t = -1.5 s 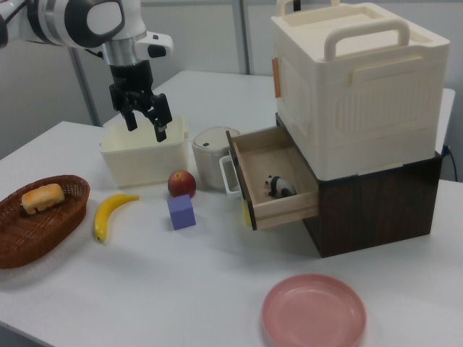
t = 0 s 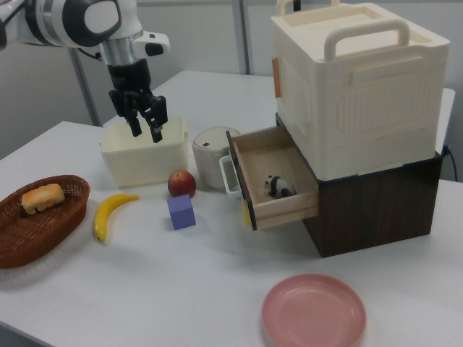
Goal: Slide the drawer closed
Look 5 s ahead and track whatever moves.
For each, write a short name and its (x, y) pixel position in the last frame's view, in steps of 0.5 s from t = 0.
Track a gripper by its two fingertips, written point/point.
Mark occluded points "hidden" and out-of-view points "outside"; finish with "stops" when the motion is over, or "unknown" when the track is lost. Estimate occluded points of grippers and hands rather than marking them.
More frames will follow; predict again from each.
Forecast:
wooden drawer with white handle: (273, 176) (273, 176) (273, 176) (273, 176) (276, 175) (280, 174) (288, 173) (298, 171) (309, 168) (321, 166) (325, 165)
toy panda: (280, 187) (280, 187) (280, 187) (280, 187) (282, 187) (286, 186) (296, 184) hidden hidden hidden hidden
gripper: (160, 142)/(140, 136) (155, 150)/(155, 149) (182, 162)/(182, 162) (205, 173)/(205, 173) (213, 180)/(213, 180) (228, 178)/(227, 178) (235, 178)/(235, 178) (248, 177)/(248, 177) (263, 177)/(263, 177) (272, 178)/(272, 178) (280, 178)/(280, 178)

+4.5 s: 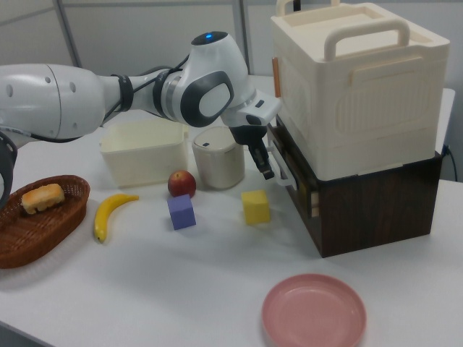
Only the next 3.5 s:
wooden drawer with white handle: (320, 166) (325, 165) (330, 164) stops
gripper: (272, 178)/(272, 178) (280, 178)/(280, 178) (286, 182)/(286, 181) (285, 182)/(285, 181) (242, 167)/(242, 167) (192, 139)/(192, 139) (152, 125)/(149, 125) (163, 133)/(139, 126)

